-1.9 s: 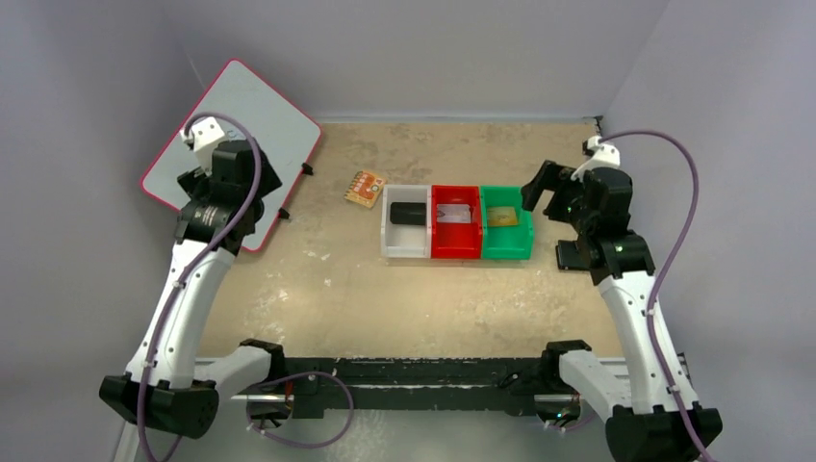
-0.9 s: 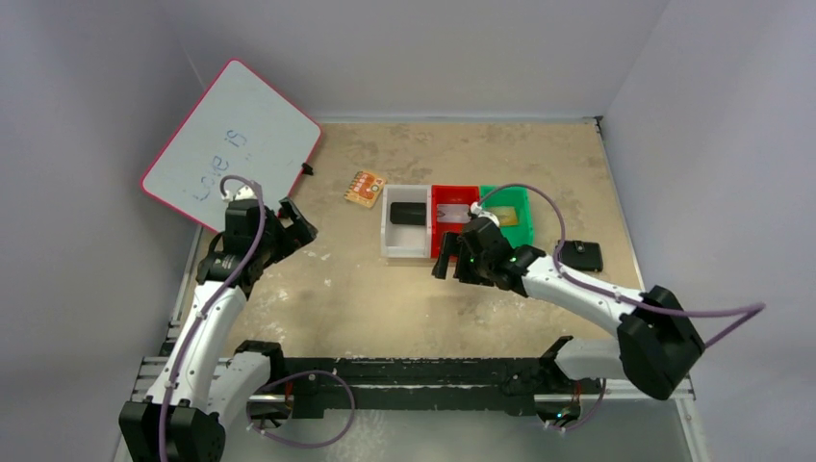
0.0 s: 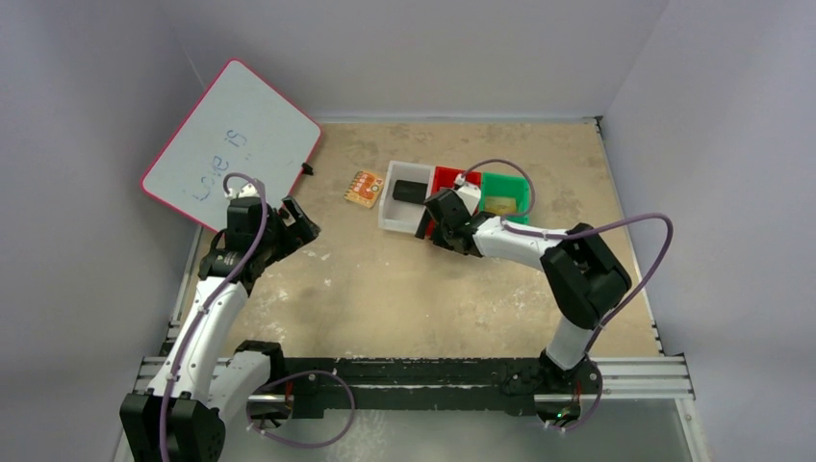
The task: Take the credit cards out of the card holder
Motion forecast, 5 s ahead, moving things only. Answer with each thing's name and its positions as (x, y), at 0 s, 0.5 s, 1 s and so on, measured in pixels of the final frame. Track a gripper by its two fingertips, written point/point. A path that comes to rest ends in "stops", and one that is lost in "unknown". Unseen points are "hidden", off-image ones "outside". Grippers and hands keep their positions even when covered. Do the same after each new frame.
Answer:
black card holder: hidden hidden (579, 257) (567, 259) (555, 261) (547, 263) (538, 268) (510, 286) (479, 289) (451, 287) (423, 286)
robot's left gripper: (287, 247)/(319, 228) (289, 246)/(320, 227) (289, 244)/(321, 226) (290, 243)/(322, 226) (292, 244)/(324, 227) (293, 244)/(325, 227) (294, 244)/(325, 228) (296, 245)/(327, 228) (300, 246)/(332, 231) (323, 257)/(353, 245) (353, 267)/(380, 258)
robot's right gripper: (424, 231)/(453, 241) (468, 202)/(501, 218) (579, 218)/(605, 244) (571, 240)/(594, 263) (526, 253)/(549, 277) (569, 231)/(589, 257) (550, 248)/(570, 267) (507, 269)/(524, 286) (483, 282)/(499, 294) (421, 285)/(438, 287) (408, 269)/(430, 269)

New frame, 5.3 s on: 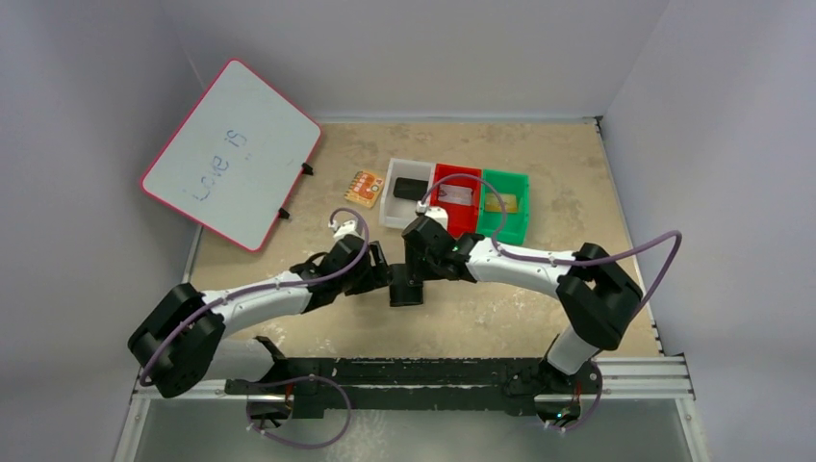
black card holder: (405, 285) (403, 287) (406, 288) (411, 287) (411, 287) (416, 288) (417, 288) (416, 289) (416, 289) (418, 288) (436, 280)
robot's left gripper: (369, 281)/(393, 275) (380, 283)/(397, 277) (391, 285)/(398, 283) stops
robot's right gripper: (409, 273)/(428, 271) (402, 283)/(418, 281) (411, 282)/(419, 282) (414, 284)/(434, 284) (414, 284)/(426, 283) (429, 281)/(436, 282) (431, 275)/(440, 277) (420, 284)/(435, 284) (419, 286)/(427, 286) (427, 285)/(427, 285) (439, 273)/(448, 275)

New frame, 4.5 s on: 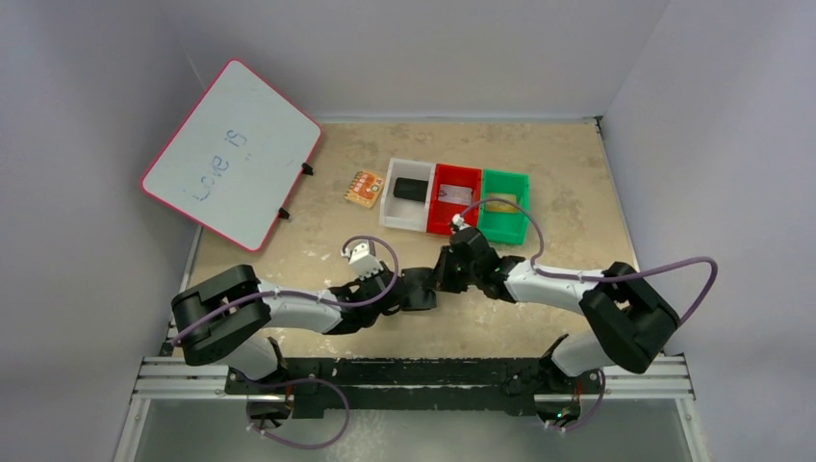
black card holder: (418, 288) (436, 280) (436, 280) (433, 281) (432, 280) (431, 279) (431, 278) (430, 278) (430, 278) (426, 281) (418, 287)
robot's left gripper: (398, 287)/(401, 286) (397, 287)/(399, 286) (394, 282)/(408, 278) (405, 271)/(423, 269) stops
robot's right gripper: (427, 285)/(427, 285) (439, 274)/(448, 275) (440, 272)/(451, 275) (432, 268)/(440, 273) (434, 274)/(442, 279) (435, 277)/(438, 280) (440, 276)/(441, 277) (466, 267)/(471, 270) (442, 262)/(460, 266) (443, 272)/(452, 273) (450, 271)/(450, 271)

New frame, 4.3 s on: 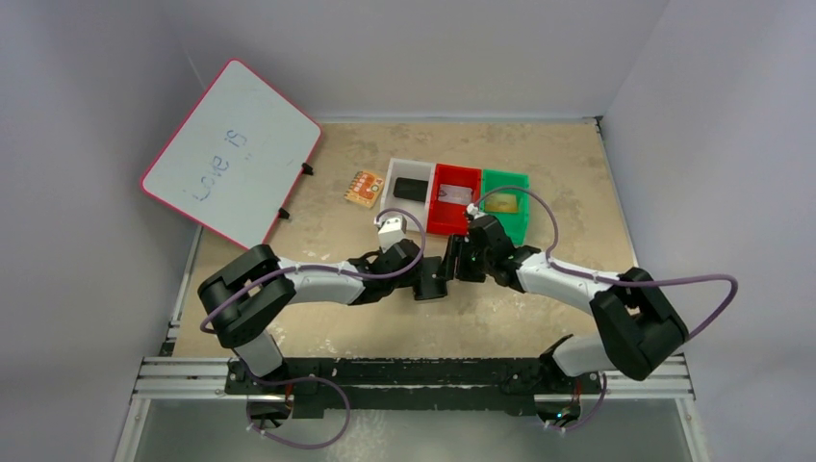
black card holder: (430, 278) (422, 285) (413, 291) (409, 296) (419, 292) (428, 290) stops
robot's left gripper: (410, 272)/(420, 271) (410, 272)/(420, 271) (389, 279)/(408, 276) (346, 270)/(370, 261) (361, 283)/(385, 279) (402, 280)/(425, 280) (401, 283)/(422, 280) (406, 286)/(425, 284) (413, 291)/(432, 289) (403, 286)/(427, 283) (401, 292)/(425, 290)
robot's right gripper: (438, 273)/(454, 274) (450, 272)/(451, 272) (434, 265)/(434, 265) (416, 279)/(416, 279) (460, 284)/(460, 284) (472, 284)/(472, 284) stops

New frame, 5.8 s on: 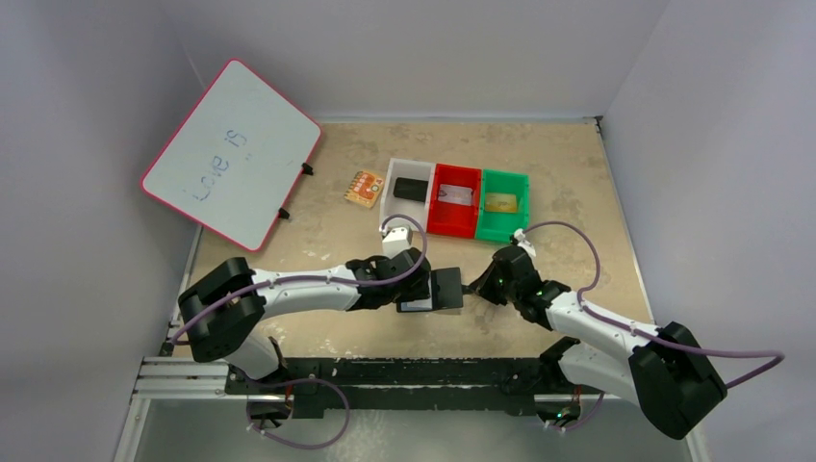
robot's left gripper: (405, 289)/(427, 287) (405, 290)/(428, 288) (416, 292)/(434, 291) (430, 292)/(448, 291) (448, 284)/(466, 283) (442, 284)/(460, 282) (411, 254)/(429, 250) (365, 255)/(386, 248) (349, 261)/(371, 253) (356, 261)/(377, 254) (389, 269)/(408, 263)
robot's right gripper: (471, 286)/(471, 286) (470, 285)/(470, 285) (469, 286)/(469, 286) (465, 280)/(470, 283) (471, 278)/(474, 280) (458, 276)/(459, 277) (441, 289)/(453, 289) (419, 283)/(439, 277) (415, 295)/(437, 287) (419, 295)/(427, 292) (423, 298)/(426, 298)

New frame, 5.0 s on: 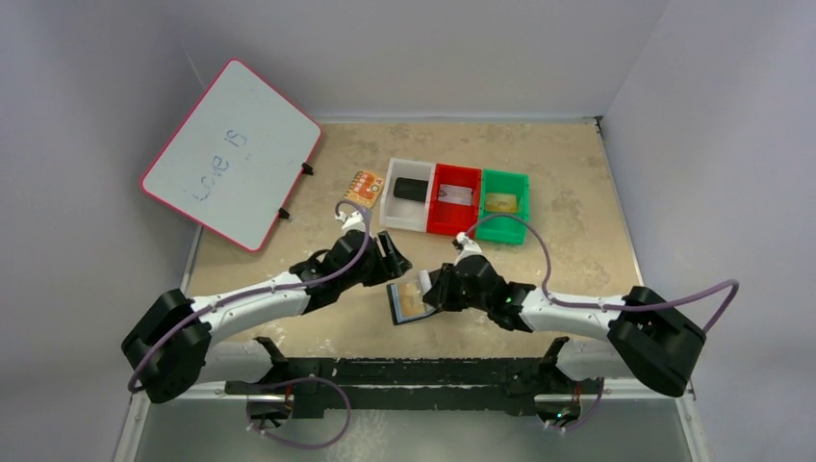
black card holder: (421, 299) (423, 302) (429, 305) (433, 307) (435, 308) (436, 308) (435, 308) (429, 305) (423, 301) (413, 292) (413, 292)
robot's left gripper: (391, 269)/(410, 264) (419, 287)/(436, 281) (440, 289)/(454, 283) (452, 293)/(466, 289) (456, 305)/(464, 303) (450, 302)/(452, 302) (446, 305)/(448, 305) (416, 277)/(428, 277) (391, 284)/(405, 283) (368, 275)/(389, 270) (369, 277)/(392, 270)
robot's right gripper: (423, 297)/(427, 298) (426, 303)/(429, 304) (428, 301)/(440, 306) (460, 297)/(462, 298) (456, 302)/(456, 302) (454, 307)/(454, 307) (453, 313)/(453, 313) (442, 306)/(442, 306) (426, 297)/(427, 297) (416, 286)/(418, 286) (415, 276)/(421, 275)

